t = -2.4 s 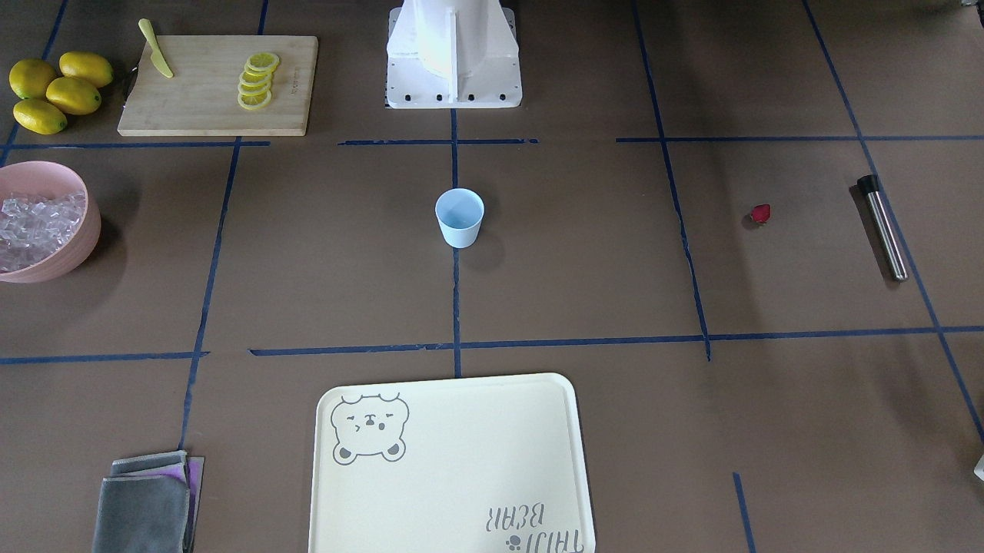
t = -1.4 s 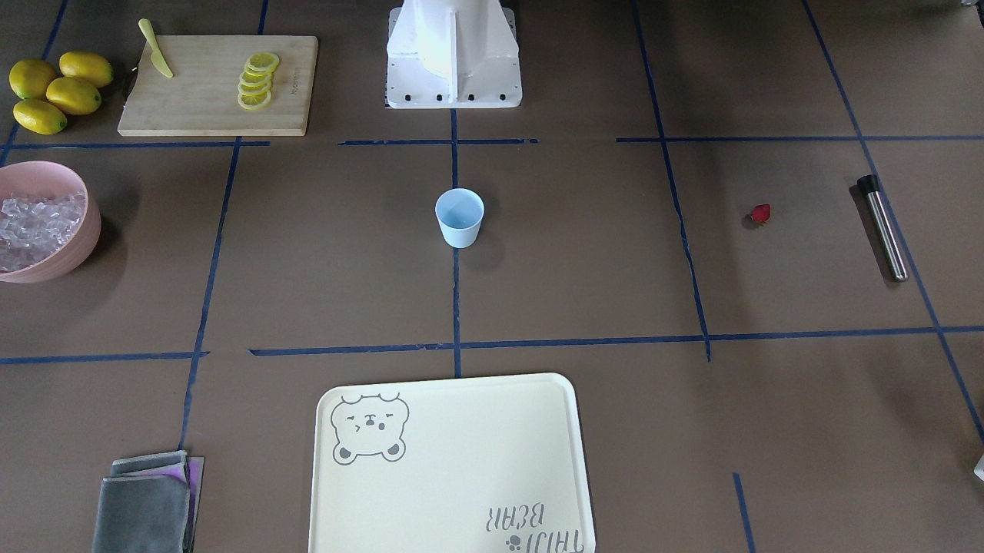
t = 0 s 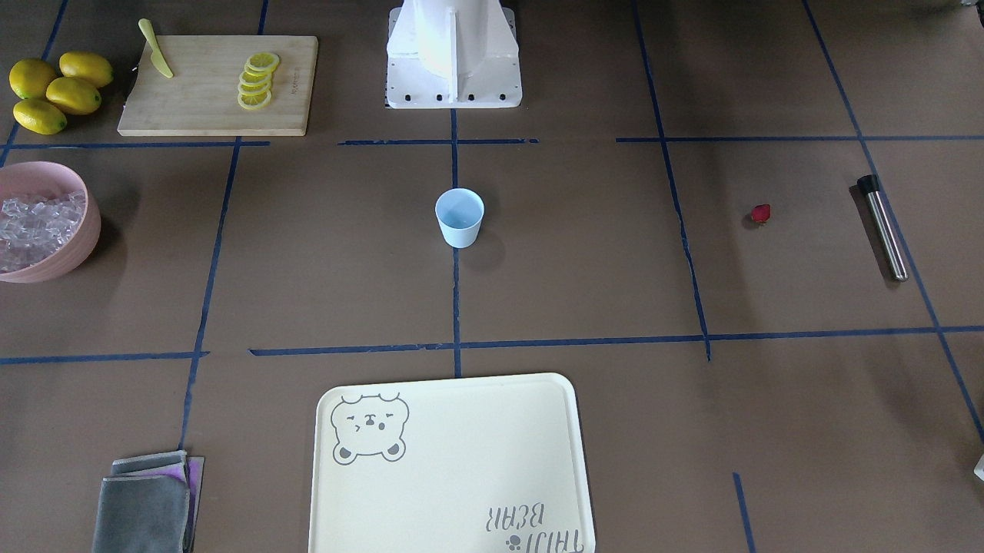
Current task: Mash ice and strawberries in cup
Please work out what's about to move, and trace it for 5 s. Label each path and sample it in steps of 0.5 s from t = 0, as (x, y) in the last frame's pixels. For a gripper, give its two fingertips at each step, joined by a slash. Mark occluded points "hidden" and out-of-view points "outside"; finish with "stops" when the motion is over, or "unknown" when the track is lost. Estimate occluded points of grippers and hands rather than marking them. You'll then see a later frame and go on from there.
clear ice cube: (29, 203) (29, 203) (29, 203) (29, 203) (29, 203) (29, 203) (29, 203) (27, 201) (16, 193) (5, 185) (62, 186)
robot's right gripper: outside (6, 190)/outside (32, 186)/outside (41, 188)/outside (40, 191)/outside (37, 193)/outside (42, 195)/outside (37, 200)/(8, 212) (23, 201)/(10, 207) (16, 178)/(2, 185) (71, 175)/(57, 180)

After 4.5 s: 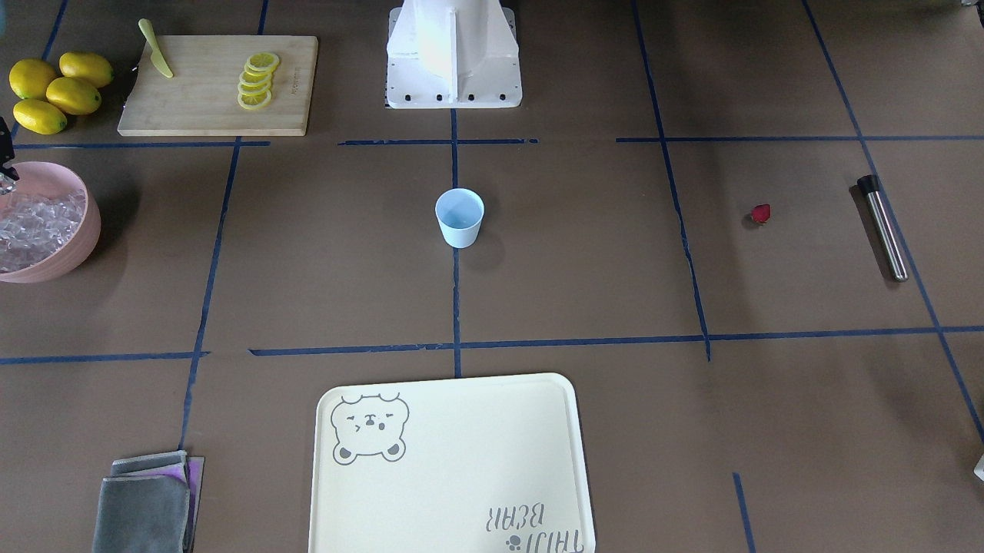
clear ice cube: (5, 184) (66, 186) (208, 182) (363, 178) (429, 180) (437, 185) (446, 191) hidden hidden hidden hidden
robot's right gripper: (17, 177)/(3, 183) (77, 176)/(63, 181) (239, 185)/(226, 186) (404, 179)/(391, 178) (466, 171)/(454, 172) (474, 189)/(462, 189) (482, 188)/(453, 189) (493, 180)/(443, 182) (420, 182)/(368, 182) (247, 186)/(193, 188) (88, 193)/(29, 191)

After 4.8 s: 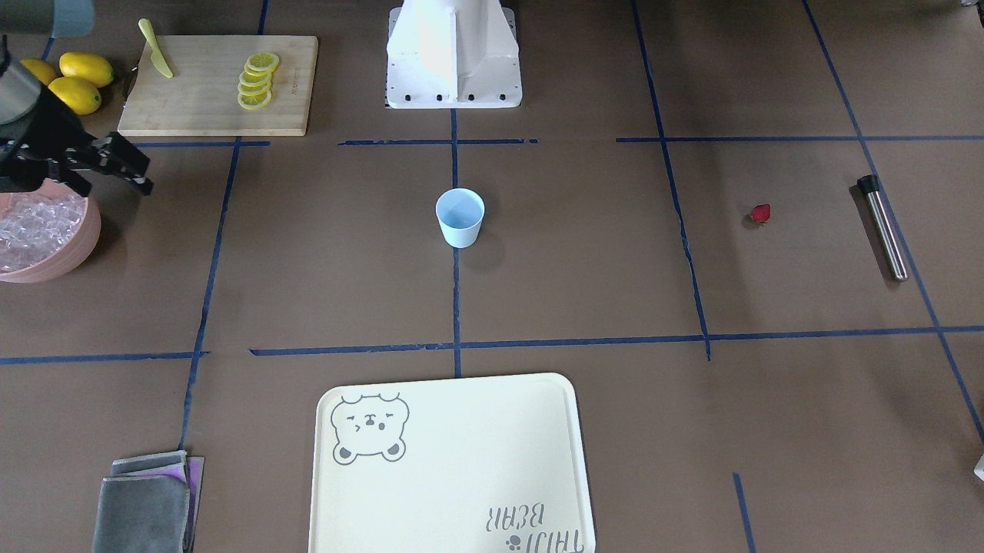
clear ice cube: (18, 232) (18, 232) (18, 232) (18, 232) (18, 232) (18, 232) (17, 232) (14, 232) hidden (123, 240) (245, 217)
robot's right gripper: (144, 190)/(87, 192) (25, 198)/outside (7, 218)/outside (20, 225)/outside (37, 224)/outside (35, 226)/outside (35, 227)/outside (25, 228)/(11, 228) (8, 231)/outside (66, 238)/(52, 238) (297, 211)/(287, 210)

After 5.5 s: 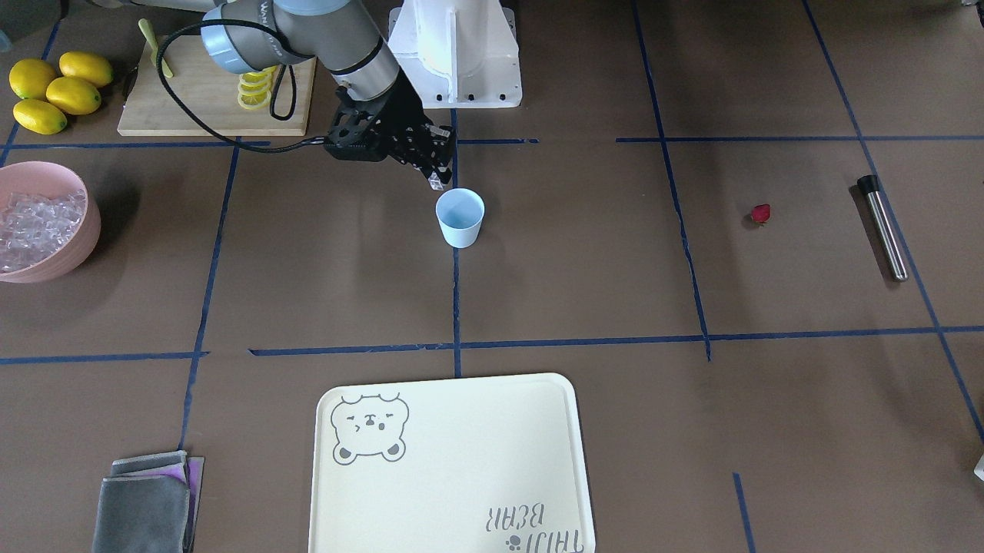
clear ice cube: (437, 181) (447, 197) (457, 212) hidden hidden hidden hidden hidden hidden hidden hidden
robot's right gripper: (447, 177)/(436, 176) (467, 180)/(456, 179) (469, 185)/(455, 183) (475, 186)/(440, 183) (375, 195)/(337, 189) (216, 192)/(171, 191) (102, 186)/(45, 195) (79, 182)/(22, 206) (84, 181)/(34, 209) (70, 186)/(22, 214) (68, 191)/(20, 218)

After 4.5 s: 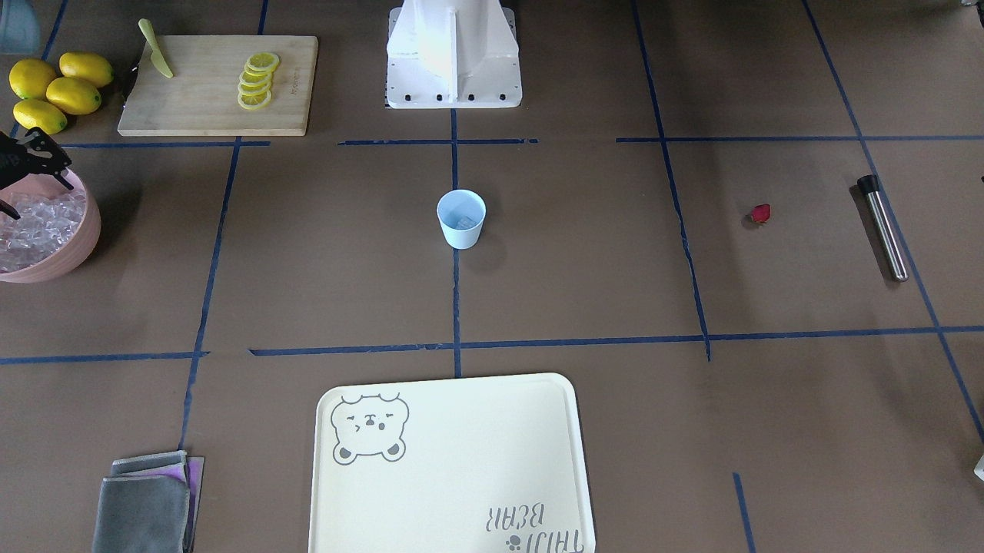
clear ice cube: (43, 215) (43, 215) (43, 215) (51, 214) (97, 209) (143, 205) (284, 204) (436, 203) hidden hidden hidden
robot's left gripper: outside outside outside outside outside/(982, 183) outside/(982, 183) outside/(980, 179) outside/(941, 169) (948, 185)/(908, 172) (889, 200)/(849, 195) (826, 212)/(784, 214)
robot's right gripper: (70, 186)/(22, 214) (68, 191)/(20, 218) (69, 201)/(24, 225) (58, 209)/(37, 220) (48, 205)/(33, 212) (144, 203)/(130, 207) (338, 198)/(326, 199) (451, 199)/(439, 199) (475, 205)/(462, 205) (483, 191)/(439, 191) (384, 191)/(333, 192)

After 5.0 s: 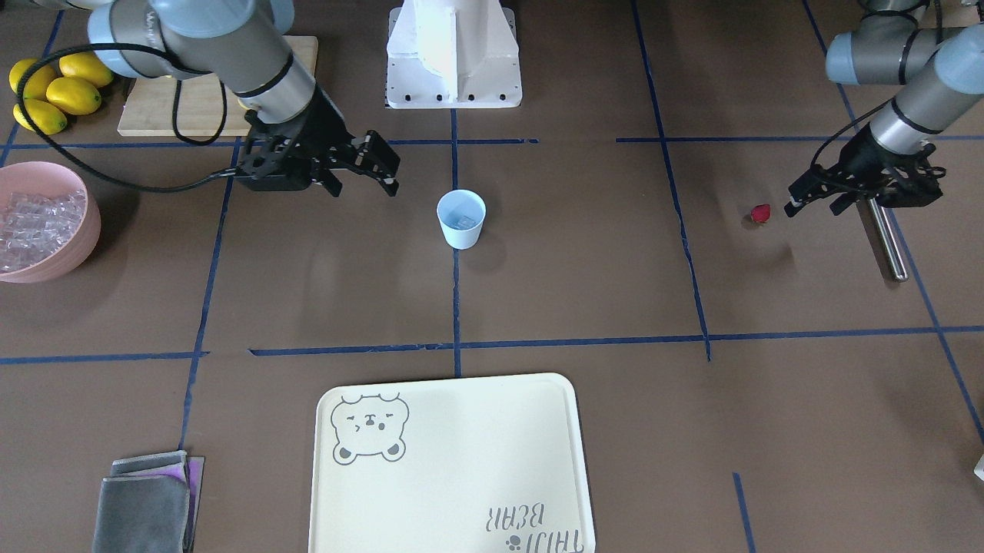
red strawberry: (760, 214) (760, 214) (757, 212) (753, 210) (686, 207) (576, 203) (472, 200) (466, 205) (459, 213) (452, 221) (452, 221)
robot's left gripper: (833, 212)/(790, 213) (791, 212)/(748, 215) (780, 211)/(739, 212) (763, 214)/(747, 215) (709, 203)/(693, 202) (563, 182)/(545, 182) (480, 204)/(461, 204) (475, 211)/(455, 211) (472, 203)/(446, 203) (496, 198)/(455, 197) (602, 178)/(561, 172)
robot's right gripper: (394, 189)/(343, 191) (338, 199)/(286, 201) (331, 202)/(280, 203) (331, 201)/(279, 203) (323, 201)/(271, 202) (287, 192)/(234, 196) (248, 185)/(194, 191) (243, 185)/(189, 191) (242, 185)/(189, 191) (239, 186)/(185, 191) (180, 191)/(123, 197)

